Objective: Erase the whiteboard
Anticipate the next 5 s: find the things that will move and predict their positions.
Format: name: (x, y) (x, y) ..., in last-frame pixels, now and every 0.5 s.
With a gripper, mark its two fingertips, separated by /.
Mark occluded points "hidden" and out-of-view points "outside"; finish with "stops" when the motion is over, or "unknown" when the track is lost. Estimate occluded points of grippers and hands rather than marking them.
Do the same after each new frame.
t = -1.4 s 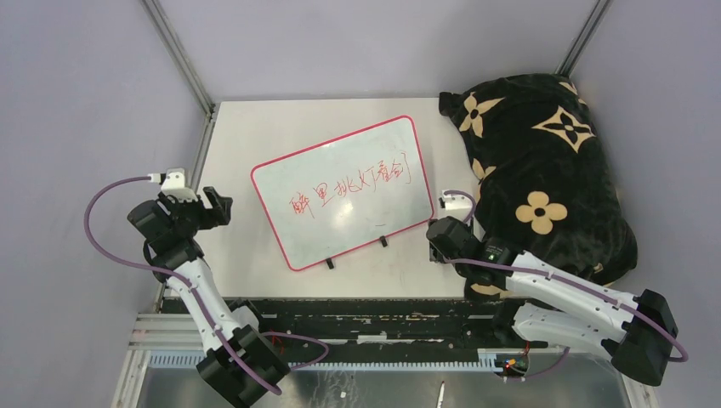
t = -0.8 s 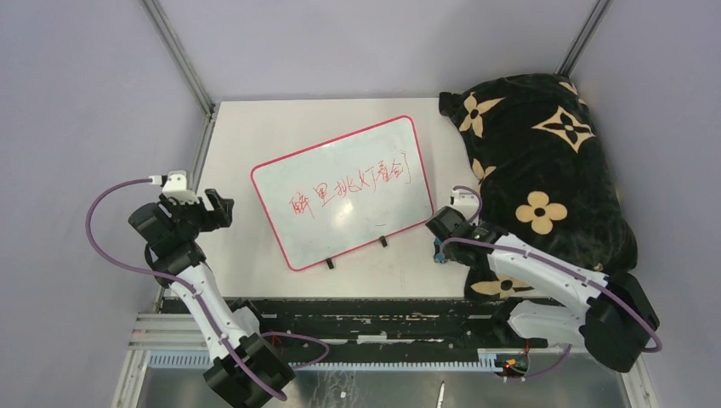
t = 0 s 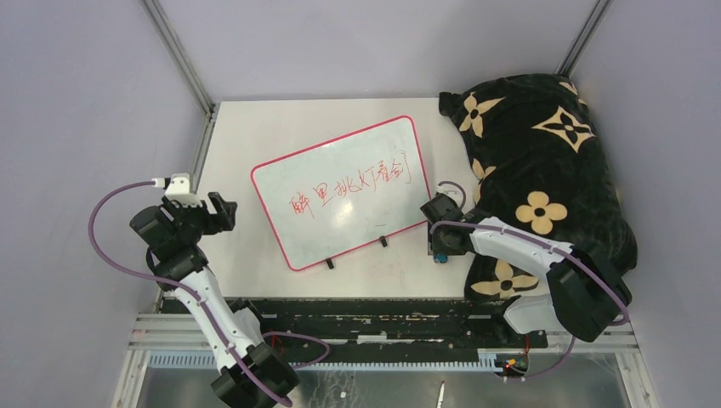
robot's left gripper: (206, 203)/(234, 202) (206, 203)/(234, 202) (204, 197)/(231, 197) (203, 189)/(231, 189) (218, 179)/(240, 184) (219, 160)/(233, 168) (243, 155)/(255, 164) (250, 166)/(260, 175) (259, 176)/(266, 186) (265, 173)/(270, 182) (270, 172)/(273, 178)
robot's right gripper: (434, 250)/(448, 250) (441, 250)/(442, 250) (442, 246)/(442, 246) (446, 246)/(446, 246) (438, 249)/(438, 249) (435, 251)/(435, 251) stops

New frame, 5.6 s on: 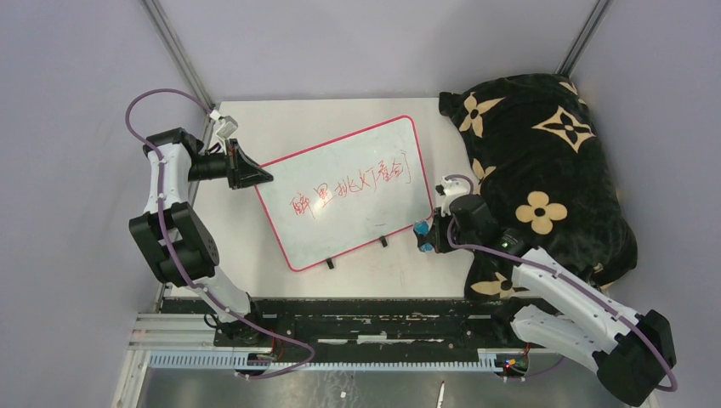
blue eraser: (424, 237) (407, 192) (396, 162) (374, 163) (346, 182) (354, 176) (357, 170) (324, 185) (364, 157) (319, 186) (309, 189)
robot's right gripper: (426, 237)/(426, 237) (409, 187)/(409, 187) (406, 158)/(406, 158) (378, 163)/(378, 163) (343, 192)/(343, 192) (389, 160)/(389, 160) (366, 170)/(366, 170) (330, 185)/(330, 185) (374, 154)/(374, 154) (316, 195)/(316, 195) (307, 197)/(307, 197)

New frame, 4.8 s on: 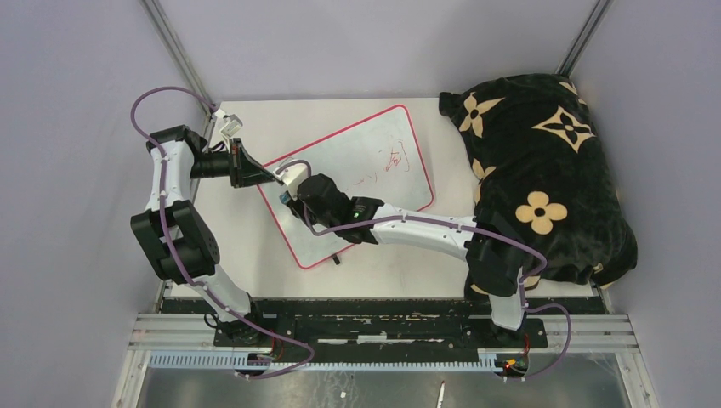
blue eraser: (290, 203) (333, 172) (299, 199) (308, 203) (336, 190) (315, 219) (344, 191) (374, 165) (350, 183) (370, 173) (390, 166)
robot's right gripper: (299, 201)/(299, 201) (359, 161)/(359, 161) (312, 194)/(312, 194) (311, 206)/(311, 206) (352, 185)/(352, 185) (316, 226)/(316, 226) (346, 189)/(346, 189) (384, 165)/(384, 165) (348, 188)/(348, 188) (378, 171)/(378, 171) (403, 164)/(403, 164)

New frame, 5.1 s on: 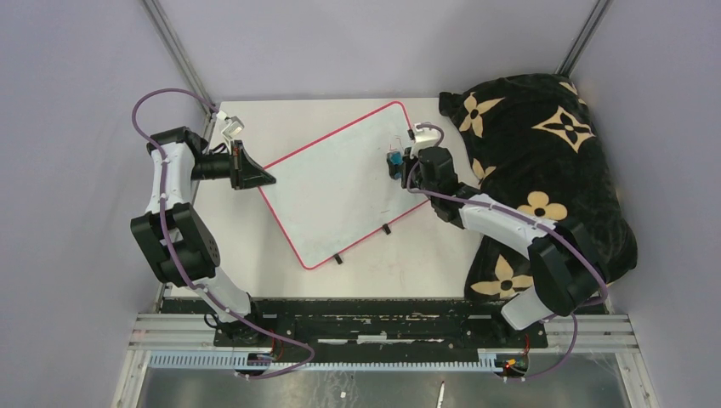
blue eraser: (394, 165) (371, 182) (380, 178) (400, 162) (394, 145) (383, 147) (387, 147) (409, 139) (376, 147) (395, 135) (398, 140)
robot's right gripper: (398, 167)/(398, 167) (364, 191)/(364, 191) (393, 174)/(393, 174) (410, 165)/(410, 165) (399, 144)/(399, 144) (385, 149)/(385, 149) (393, 148)/(393, 148) (417, 140)/(417, 140) (386, 149)/(386, 149) (405, 135)/(405, 135) (407, 140)/(407, 140)

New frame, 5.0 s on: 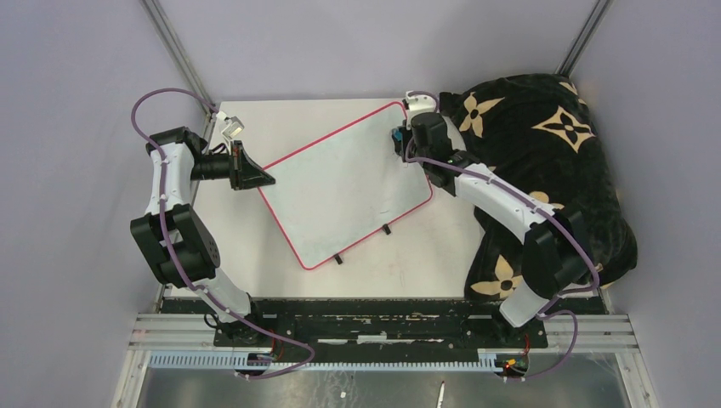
blue eraser: (399, 141) (384, 154) (415, 154) (402, 157) (399, 160) (417, 157) (403, 163) (398, 166) (400, 167) (371, 181) (359, 186)
robot's right gripper: (404, 143)/(404, 143) (387, 155)/(387, 155) (421, 156)/(421, 156) (405, 160)/(405, 160) (407, 161)/(407, 161) (421, 162)/(421, 162) (399, 170)/(399, 170) (415, 165)/(415, 165) (405, 170)/(405, 170) (371, 183)/(371, 183) (363, 188)/(363, 188)

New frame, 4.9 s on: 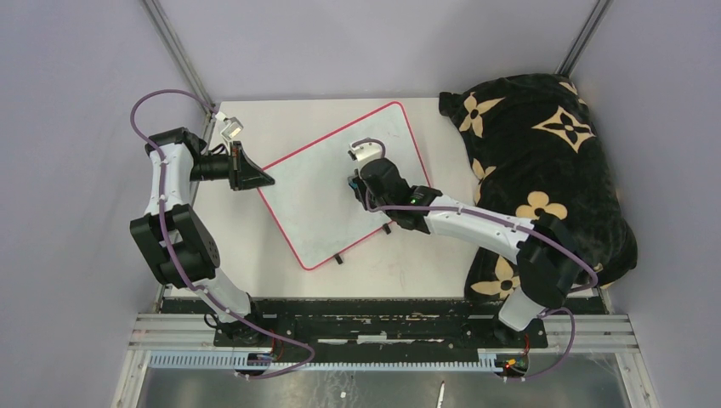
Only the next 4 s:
blue eraser: (356, 187) (383, 180) (401, 190) (415, 200) (420, 203) hidden hidden hidden (448, 273)
robot's left gripper: (275, 179)/(275, 180) (274, 178)/(276, 182) (270, 169)/(277, 181) (258, 160)/(268, 171) (219, 146)/(243, 152) (208, 204)/(237, 199) (223, 224)/(250, 219) (225, 220)/(252, 217) (227, 218)/(253, 216)
robot's right gripper: (362, 188)/(362, 188) (390, 176)/(390, 176) (406, 193)/(406, 193) (419, 204)/(419, 204) (428, 206)/(428, 206) (442, 223)/(442, 223) (435, 249)/(440, 248) (432, 249)/(441, 247) (428, 243)/(441, 239)

